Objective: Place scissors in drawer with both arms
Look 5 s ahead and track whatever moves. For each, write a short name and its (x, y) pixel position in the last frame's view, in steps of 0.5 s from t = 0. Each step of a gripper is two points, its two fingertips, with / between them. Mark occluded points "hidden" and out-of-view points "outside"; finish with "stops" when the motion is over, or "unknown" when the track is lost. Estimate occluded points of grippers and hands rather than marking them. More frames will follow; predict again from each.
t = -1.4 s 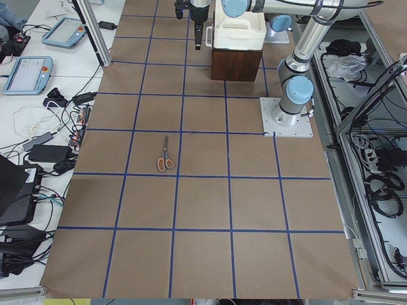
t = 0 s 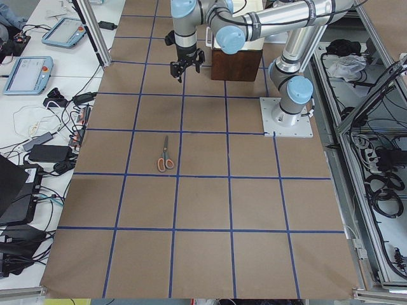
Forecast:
orange-handled scissors: (165, 156) (165, 156) (165, 156) (165, 156) (165, 156) (165, 156) (165, 156) (165, 156) (162, 154) (160, 152) (158, 148)
left gripper: (180, 82)/(198, 72) (170, 106)/(189, 100) (160, 129)/(179, 128) (154, 148)/(173, 150) (157, 154)/(176, 155) (158, 155)/(175, 156) (159, 156)/(172, 156) (160, 156)/(169, 157) (159, 154)/(165, 155) (158, 151)/(162, 152) (156, 147)/(161, 148)
right gripper: outside outside outside (183, 26)/(198, 21) (188, 35)/(203, 29) (190, 38)/(205, 32) (192, 41)/(207, 34) (194, 43)/(208, 36) (196, 45)/(210, 38) (194, 45)/(208, 39) (189, 45)/(203, 39)

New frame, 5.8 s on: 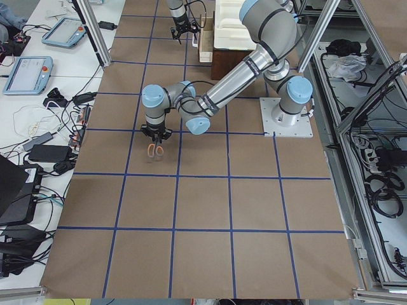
orange-handled scissors: (156, 142) (158, 130) (160, 117) (164, 106) (168, 96) (170, 91) (172, 87) (175, 83) (177, 79) (179, 76) (181, 73)
wooden drawer with white handle: (213, 40) (211, 40) (208, 40) (206, 40) (203, 40) (201, 40) (199, 40) (198, 40) stops
left gripper: (155, 142)/(159, 142) (156, 128)/(161, 129) (158, 115)/(162, 116) (162, 104)/(166, 105) (166, 93)/(171, 95) (168, 88)/(173, 89) (171, 83)/(175, 84) (173, 79)/(177, 80) (175, 76)/(179, 76) (177, 73)/(181, 73) (179, 70)/(183, 70)
right gripper: (181, 44)/(196, 39) (179, 43)/(194, 38) (177, 42)/(192, 38) (174, 41)/(190, 37) (171, 41)/(187, 36) (170, 40)/(186, 36) (168, 39)/(184, 35) (166, 39)/(182, 35) (164, 38)/(181, 34) (163, 37)/(179, 34) outside

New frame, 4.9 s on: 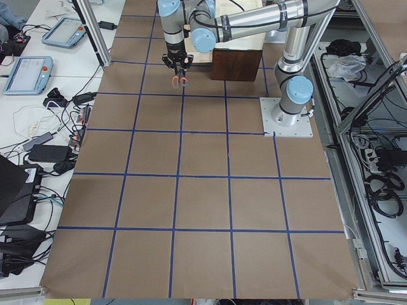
orange-handled scissors: (180, 74) (185, 63) (191, 51) (194, 43) (195, 40) (197, 39) (199, 42) (199, 44) stops
left gripper: (178, 71)/(182, 72) (183, 60)/(188, 60) (188, 48)/(193, 48) (191, 40)/(196, 40) (192, 37)/(197, 37) (195, 37)/(199, 37) (196, 39)/(200, 39) (196, 41)/(202, 41) (195, 43)/(203, 43) (193, 43)/(205, 43) (190, 41)/(206, 41)

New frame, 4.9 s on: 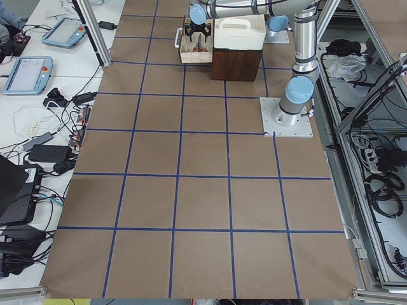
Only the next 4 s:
left gripper: (191, 42)/(206, 42) (187, 37)/(203, 35) (183, 32)/(200, 27) (182, 29)/(197, 22) (186, 34)/(196, 25) (191, 38)/(195, 29) (195, 41)/(196, 31) stops

